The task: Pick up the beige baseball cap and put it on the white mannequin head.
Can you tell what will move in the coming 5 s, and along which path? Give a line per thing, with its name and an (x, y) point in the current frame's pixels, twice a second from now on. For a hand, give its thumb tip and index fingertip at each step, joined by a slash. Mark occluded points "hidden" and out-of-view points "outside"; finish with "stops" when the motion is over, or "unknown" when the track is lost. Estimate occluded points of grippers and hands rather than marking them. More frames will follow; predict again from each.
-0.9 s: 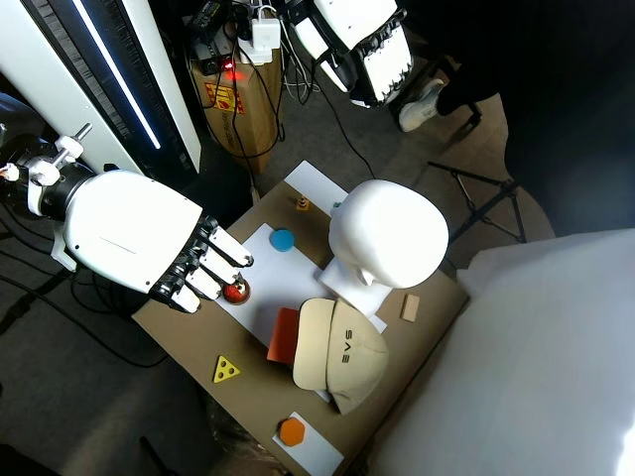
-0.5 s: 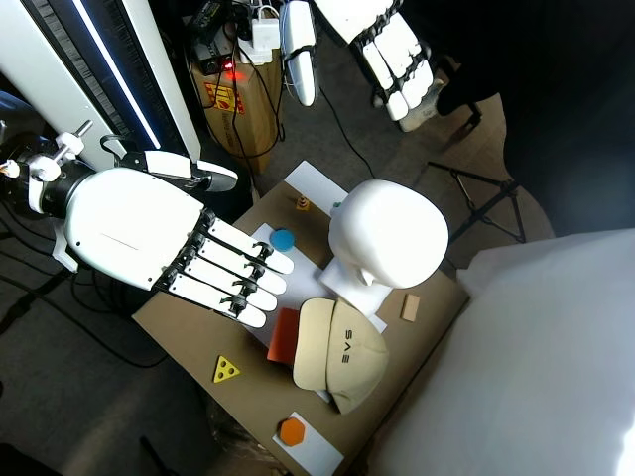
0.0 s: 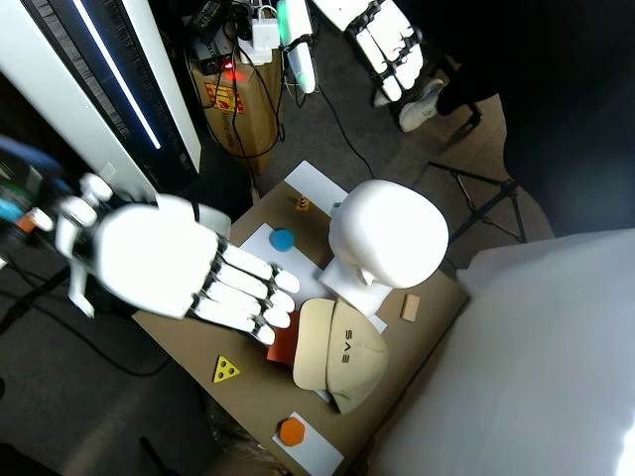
beige baseball cap: (340, 352) (340, 352) (340, 352) (340, 352) (340, 352) (340, 352) (339, 357) (338, 365) (382, 395) (429, 372) (452, 301)
left white robot hand: (229, 223)/(298, 287) (272, 285)/(332, 313) (301, 320)/(347, 332) (311, 335)/(349, 344) (315, 336)/(351, 342) (319, 336)/(349, 340) (332, 343)/(358, 347) (351, 355)/(378, 360) (410, 365)/(437, 362) (451, 329)/(477, 318) (458, 248)/(484, 243)
right white robot hand: (308, 92)/(395, 99) (300, 117)/(382, 125) (311, 130)/(387, 135) (339, 137)/(409, 139) (350, 136)/(418, 140) (353, 133)/(420, 139) (354, 130)/(420, 136) (352, 128)/(418, 133) (341, 123)/(411, 131) (323, 121)/(391, 132) (323, 115)/(392, 126)

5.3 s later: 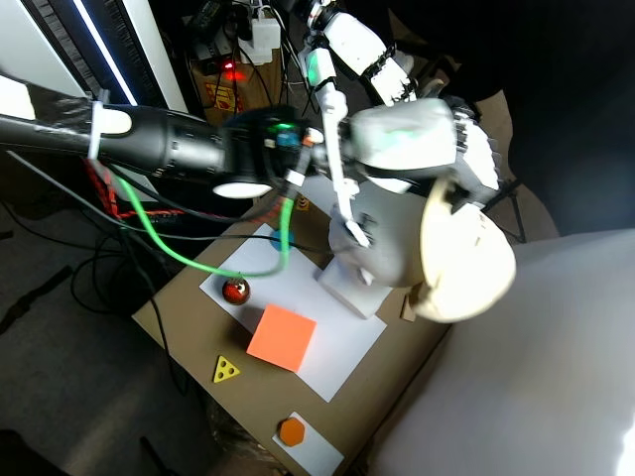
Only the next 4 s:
beige baseball cap: (461, 253) (428, 239) (396, 225) (385, 223) (379, 224) (376, 224) stops
left white robot hand: (458, 195)/(484, 194) (396, 185)/(416, 179) (333, 175)/(347, 165) (314, 179)/(325, 168) (305, 187)/(315, 176) (298, 187)/(314, 177) (292, 182)/(319, 173) (266, 187)/(294, 195) (234, 195)/(263, 223)
right white robot hand: (325, 111)/(395, 121) (328, 118)/(396, 127) (330, 126)/(397, 133) (332, 131)/(399, 139) (334, 137)/(401, 146) (335, 139)/(401, 149) (334, 140)/(401, 151) (329, 137)/(395, 144) (322, 134)/(388, 136)

